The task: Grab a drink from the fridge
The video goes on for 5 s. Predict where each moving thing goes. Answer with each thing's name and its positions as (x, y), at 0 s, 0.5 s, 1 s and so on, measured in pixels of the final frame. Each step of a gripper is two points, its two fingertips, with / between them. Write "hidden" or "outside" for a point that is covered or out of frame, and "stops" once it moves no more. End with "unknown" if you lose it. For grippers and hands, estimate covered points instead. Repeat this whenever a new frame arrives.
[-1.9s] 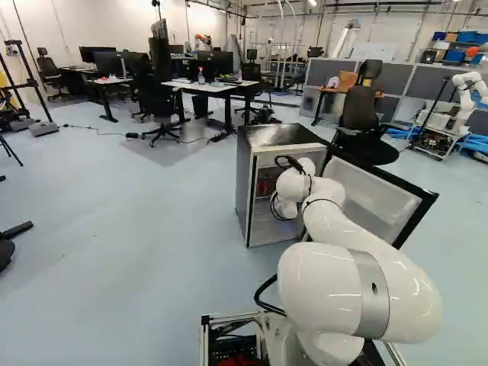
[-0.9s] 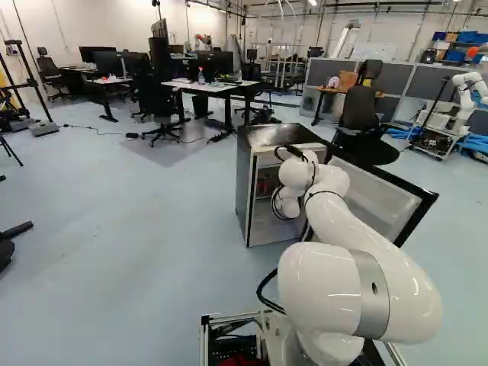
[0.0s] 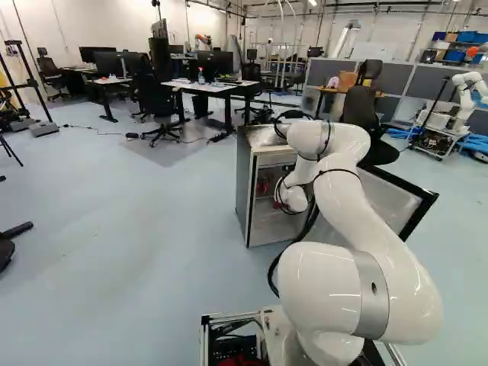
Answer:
robot's right gripper: (287, 176)/(295, 177) (287, 176)/(295, 177) (286, 176)/(295, 177) (286, 176)/(295, 177) (284, 176)/(295, 177) (282, 174)/(293, 174) (283, 167)/(295, 168) (284, 159)/(295, 160) (284, 149)/(295, 150) (283, 139)/(294, 139) (279, 131)/(289, 131)

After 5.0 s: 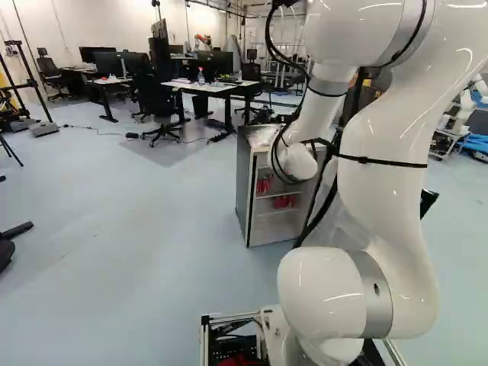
robot's right gripper: (279, 131)/(289, 131) (274, 127)/(284, 128) (270, 126)/(280, 127) (270, 129)/(279, 129) (270, 129)/(279, 130) (269, 130)/(279, 131) (266, 130)/(283, 131) (264, 133)/(290, 134) (271, 135)/(297, 136) (285, 137)/(313, 141) (294, 143)/(322, 148)

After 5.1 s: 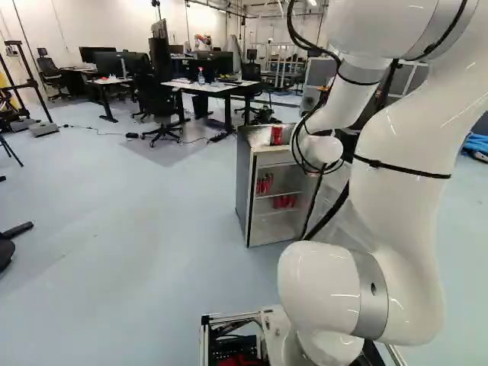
robot's right gripper: (296, 144)/(324, 149) (305, 149)/(334, 154) (315, 149)/(346, 155) (326, 147)/(358, 153) (338, 144)/(371, 153) (349, 143)/(382, 154) (358, 145)/(390, 159) (363, 149)/(394, 166) (362, 154)/(391, 171) (362, 154)/(389, 172) (365, 158)/(391, 177)

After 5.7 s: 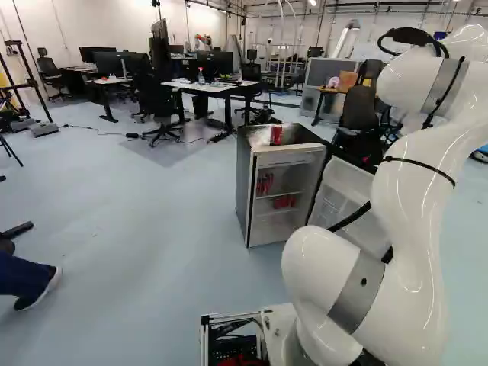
black mini fridge door: (361, 213) (356, 217) (347, 219) (333, 221) (316, 222) (303, 220) (297, 217) (295, 214) (294, 212) stops
robot's right gripper: (362, 164)/(388, 183) (359, 166)/(384, 186) (354, 169)/(380, 190) (347, 172)/(374, 194) (339, 175)/(367, 197) (334, 182)/(365, 203) (333, 192)/(369, 207) (337, 200)/(376, 206) (336, 199)/(371, 194) (323, 191)/(352, 181) (308, 186)/(334, 175)

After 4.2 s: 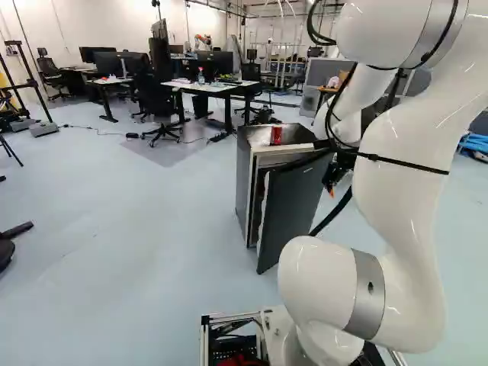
black mini fridge door: (294, 211) (293, 210) (292, 209) (292, 209) (291, 208) (290, 205) (290, 203) (289, 202) stops
robot's right gripper: (332, 196)/(364, 188) (316, 189)/(345, 179) (303, 184)/(329, 172) (297, 179)/(321, 167) (294, 175)/(317, 164) (292, 173)/(315, 162) (291, 172)/(315, 161) (290, 171)/(313, 159) (288, 168)/(310, 157) stops

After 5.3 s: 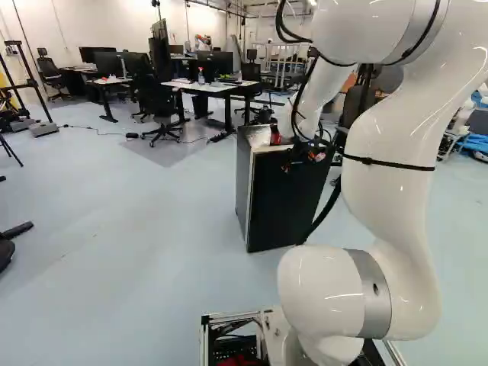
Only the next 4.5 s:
robot's right gripper: (285, 170)/(308, 159) (277, 167)/(300, 155) (264, 153)/(288, 143) (262, 139)/(288, 133) (262, 136)/(288, 134) (260, 133)/(286, 132) (263, 133)/(288, 132) (263, 133)/(288, 133) (267, 133)/(282, 133) (270, 129)/(279, 129)

